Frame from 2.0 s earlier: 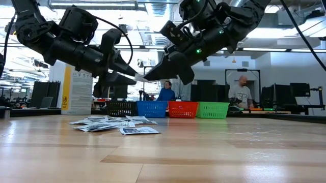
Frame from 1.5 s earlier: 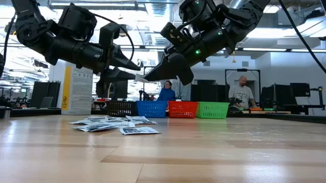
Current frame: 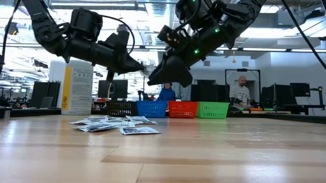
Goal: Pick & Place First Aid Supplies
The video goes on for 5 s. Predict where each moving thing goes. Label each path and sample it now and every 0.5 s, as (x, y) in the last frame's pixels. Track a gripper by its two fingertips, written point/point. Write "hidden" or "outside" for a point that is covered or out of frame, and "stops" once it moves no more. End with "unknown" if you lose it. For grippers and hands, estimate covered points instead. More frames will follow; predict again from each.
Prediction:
white first aid packet: (148, 69) (150, 85) hidden hidden hidden hidden hidden hidden hidden hidden hidden
white first aid packet: (137, 119) (137, 119) (137, 119) (137, 119) (135, 119) (138, 102) (141, 80) (142, 68) (142, 66) (141, 63) (140, 59)
white first aid packet: (145, 122) (145, 122) (145, 122) (145, 122) (153, 121) stops
robot's left gripper: (143, 68)/(143, 68) (149, 81)/(149, 81) (149, 86)/(151, 85) (134, 80)/(136, 77) (127, 71)/(128, 68) (128, 68)/(129, 63) (129, 67)/(131, 60) (139, 65)/(141, 58) stops
robot's right gripper: (149, 84)/(150, 79) (156, 107)/(157, 102) (154, 106)/(155, 101) (146, 102)/(146, 98) (148, 144)/(147, 141) (154, 131)/(154, 131) (151, 78)/(151, 77) (148, 68)/(148, 68) (151, 65)/(151, 65) (153, 65)/(153, 65) (149, 58)/(149, 58)

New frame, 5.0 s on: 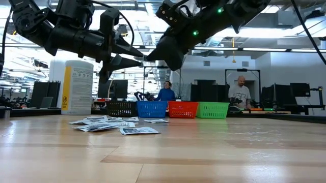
white first aid packet: (140, 59) (140, 60) (143, 63) (146, 65) (153, 81) (153, 92) hidden hidden hidden hidden hidden
robot's left gripper: (141, 64)/(142, 56) (142, 59)/(142, 58) (142, 60)/(142, 60) (144, 62)/(144, 62) (151, 79)/(152, 79) (152, 88)/(152, 87) (151, 88)/(154, 86) (150, 95)/(153, 93) (138, 77)/(140, 74) (127, 77)/(128, 74) (124, 77)/(126, 74)
robot's right gripper: (149, 58)/(149, 58) (148, 59)/(148, 59) (149, 67)/(152, 62) (161, 86)/(164, 79) (162, 90)/(164, 84) (161, 91)/(163, 86) (161, 91)/(163, 86) (152, 92)/(154, 88) (136, 100)/(139, 96) (134, 93)/(139, 93) (133, 90)/(138, 91)

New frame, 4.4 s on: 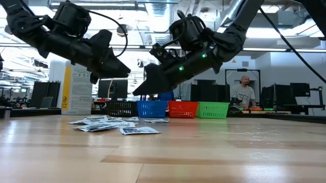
white first aid packet: (127, 119) (127, 119) (127, 119) (127, 119) (128, 119) (129, 118) (134, 118) (138, 96) (138, 76) (137, 70) (136, 71)
robot's left gripper: (128, 75)/(130, 72) (125, 77)/(126, 74) (125, 76)/(126, 73) (118, 87)/(119, 85) (116, 88)/(117, 86) (116, 88)/(117, 86) (117, 87)/(118, 85) (118, 85)/(119, 82) (123, 74)/(124, 69) (125, 69)/(126, 63) (128, 65)/(129, 59)
robot's right gripper: (135, 94)/(139, 93) (133, 90)/(138, 91) (132, 92)/(138, 93) (122, 111)/(129, 110) (131, 117)/(138, 117) (133, 122)/(139, 121) (140, 124)/(140, 124) (140, 94)/(140, 94) (142, 73)/(142, 73) (140, 69)/(140, 69) (138, 66)/(138, 66)

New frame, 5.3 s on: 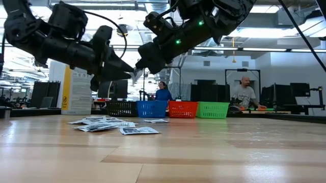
white first aid packet: (136, 74) (160, 108) (165, 118) (165, 118) (165, 118) (165, 118) (166, 119) (167, 119) (167, 107) (161, 77) (152, 80)
robot's left gripper: (131, 77)/(133, 71) (136, 82)/(138, 78) (136, 82)/(138, 78) (151, 97)/(154, 94) (163, 110)/(167, 108) (161, 110)/(164, 109) (162, 115)/(166, 113) (164, 118)/(168, 117) (171, 110)/(171, 110) (160, 71)/(160, 71) (148, 81)/(148, 81)
robot's right gripper: (138, 66)/(138, 66) (140, 67)/(140, 67) (159, 91)/(159, 91) (186, 110)/(186, 110) (208, 84)/(208, 84) (209, 77)/(209, 77) stops

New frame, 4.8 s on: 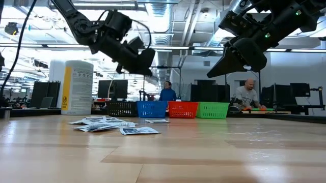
white first aid packet: (83, 122) (83, 122) (83, 122) (83, 122) (83, 122) (83, 122) (83, 122) (90, 122) (94, 120) (97, 113) (111, 82)
robot's left gripper: (151, 74)/(151, 74) (146, 91)/(147, 91) (149, 95)/(152, 94) (126, 84)/(126, 81) (93, 75)/(89, 71) (82, 101)/(78, 100) (85, 112)/(78, 114) (86, 124)/(80, 129) (84, 126)/(82, 128) (87, 121)/(87, 121) (103, 74)/(103, 74)
robot's right gripper: (208, 76)/(208, 76) (208, 75)/(208, 75) (205, 71)/(205, 71) (188, 57)/(188, 57) (144, 60)/(144, 60) (142, 55)/(142, 55) (141, 53)/(141, 53) (142, 54)/(142, 54) (144, 58)/(144, 58) (152, 49)/(152, 49) (183, 50)/(183, 50)

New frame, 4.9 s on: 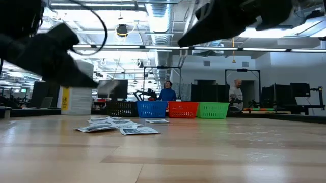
white first aid packet: (105, 87) (132, 65) (145, 75) (153, 81) hidden hidden hidden hidden hidden hidden hidden
robot's left gripper: (99, 87)/(99, 87) (128, 66)/(129, 66) (149, 81)/(149, 81) (151, 82)/(152, 81) (145, 83)/(150, 82) (141, 97)/(143, 97) (125, 96)/(123, 94) (116, 102)/(112, 100) (117, 101)/(113, 99) (119, 94)/(115, 91) (133, 110)/(134, 107)
robot's right gripper: (179, 45)/(179, 45) (190, 81)/(190, 81) (189, 86)/(189, 86) (188, 87)/(188, 87) (189, 91)/(189, 91) (186, 90)/(186, 90) stops

